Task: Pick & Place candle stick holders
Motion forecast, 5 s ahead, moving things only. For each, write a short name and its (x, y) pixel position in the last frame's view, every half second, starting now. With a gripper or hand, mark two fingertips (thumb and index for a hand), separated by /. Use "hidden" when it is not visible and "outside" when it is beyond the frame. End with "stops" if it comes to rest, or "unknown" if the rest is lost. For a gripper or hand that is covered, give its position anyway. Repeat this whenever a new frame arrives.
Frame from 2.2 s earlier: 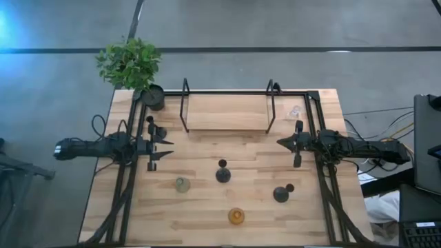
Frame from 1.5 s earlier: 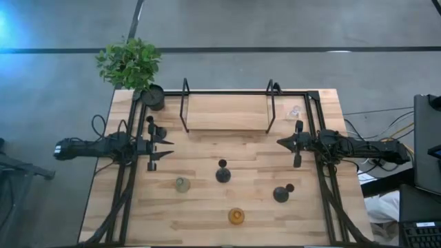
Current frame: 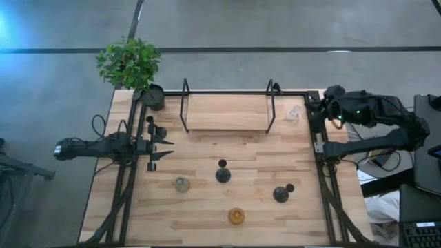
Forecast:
robot's right gripper: (304, 106)/(304, 106) (295, 142)/(295, 142) (299, 152)/(299, 152) (302, 181)/(302, 181) (304, 198)/(304, 198) (308, 210)/(308, 210) (304, 216)/(304, 216) (297, 210)/(297, 210) (290, 206)/(294, 198) (285, 202)/(291, 192) (281, 195)/(286, 188)

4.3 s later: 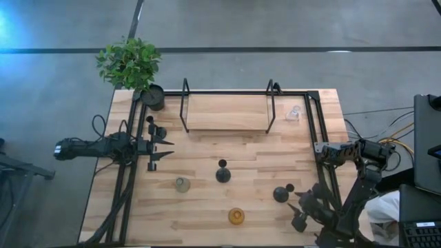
black candlestick holder: (283, 193) (283, 193) (283, 193) (283, 192) (278, 176) (265, 138) (243, 116) (234, 92) (238, 85) (241, 83) (233, 91)
robot's right gripper: (287, 203)/(294, 193) (282, 196)/(287, 188) (281, 194)/(284, 190) (283, 190)/(283, 190) (286, 183)/(286, 182) (272, 133)/(272, 133) (242, 108)/(242, 108) (235, 87)/(235, 87) (243, 80)/(244, 80) (246, 80)/(246, 80) (237, 86)/(237, 86)

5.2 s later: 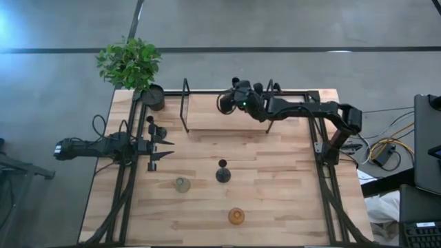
black candlestick holder: (229, 94) (226, 93) (225, 93) (231, 103) (232, 106) (239, 105) (243, 98) (245, 93) stops
robot's right gripper: (232, 89)/(232, 89) (236, 87)/(236, 87) (224, 89)/(225, 89) (230, 100)/(230, 100) (234, 101)/(234, 101) (241, 101)/(241, 101) (244, 93)/(244, 94) (249, 90)/(249, 90) (250, 89)/(250, 89) (250, 88)/(250, 88) (246, 90)/(247, 90)

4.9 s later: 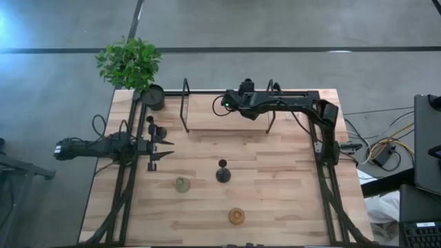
robot's right gripper: (247, 89)/(247, 89) (247, 90)/(247, 90) (246, 91)/(246, 91) (245, 92)/(246, 92) (244, 91)/(247, 92) (241, 92)/(249, 93) (240, 95)/(246, 95) (240, 101)/(247, 101) (235, 110)/(242, 110) (239, 129)/(243, 127) (261, 166)/(262, 164)

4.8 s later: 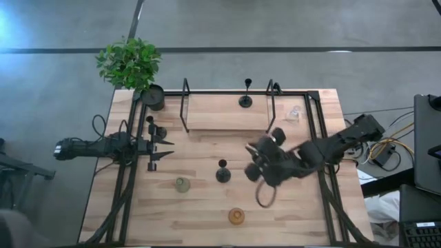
black candlestick holder: (223, 172) (223, 172) (223, 172) (223, 172) (223, 172) (223, 172) (223, 172) (223, 171) (223, 163) (224, 144) (227, 112)
human hand: outside outside outside (54, 52)/(56, 58) (30, 40)/(30, 46) (17, 36)/(14, 42) outside outside outside outside (52, 52)/(59, 50)
robot's right gripper: (248, 148)/(250, 146) (267, 173)/(269, 169) (252, 173)/(257, 166) (238, 172)/(241, 165) (229, 174)/(232, 167) (220, 172)/(223, 166) (219, 166)/(220, 164) (220, 165)/(220, 165) (219, 158)/(220, 158) (223, 134)/(223, 134) (224, 104)/(224, 104)

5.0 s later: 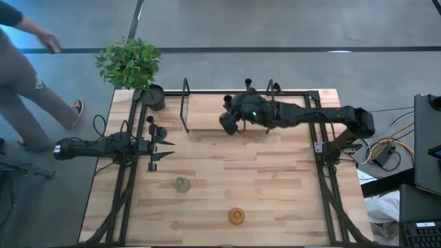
black candlestick holder: (227, 112) (226, 99) (227, 94) (227, 94) (226, 99) stops
human hand: (52, 52)/(59, 50) (70, 47)/(76, 45) (80, 22)/(83, 19) outside outside outside outside outside outside outside outside
robot's right gripper: (224, 104)/(224, 104) (222, 93)/(222, 92) (223, 88)/(224, 88) (224, 87)/(224, 87) (221, 92)/(221, 92) (222, 90)/(222, 90) (224, 90)/(224, 90) stops

